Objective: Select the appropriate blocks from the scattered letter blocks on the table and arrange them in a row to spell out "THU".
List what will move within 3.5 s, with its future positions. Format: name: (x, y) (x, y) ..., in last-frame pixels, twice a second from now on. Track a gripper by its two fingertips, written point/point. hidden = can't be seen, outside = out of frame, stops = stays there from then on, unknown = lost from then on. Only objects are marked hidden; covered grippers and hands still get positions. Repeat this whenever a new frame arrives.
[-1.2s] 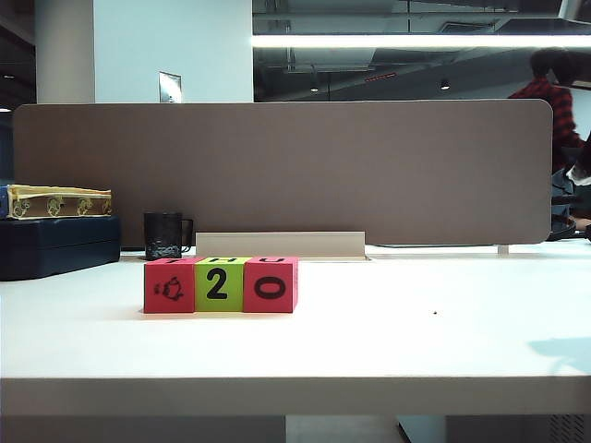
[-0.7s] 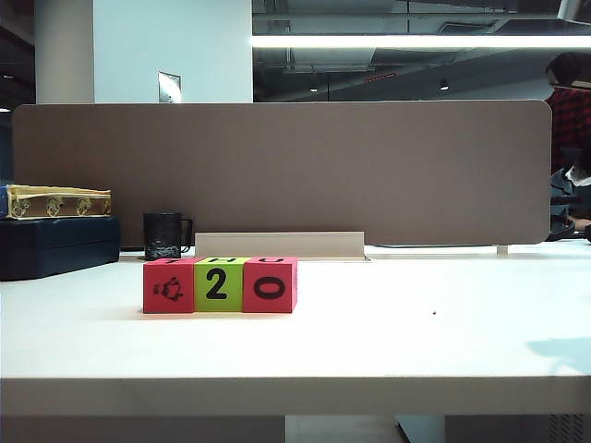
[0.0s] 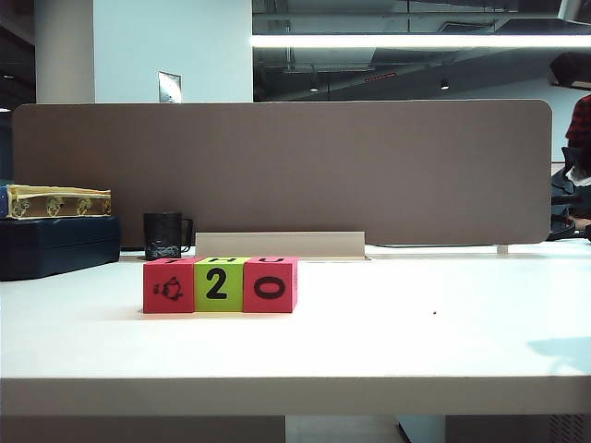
robot's right gripper: (576, 175)/(581, 176) outside outside outside outside stops

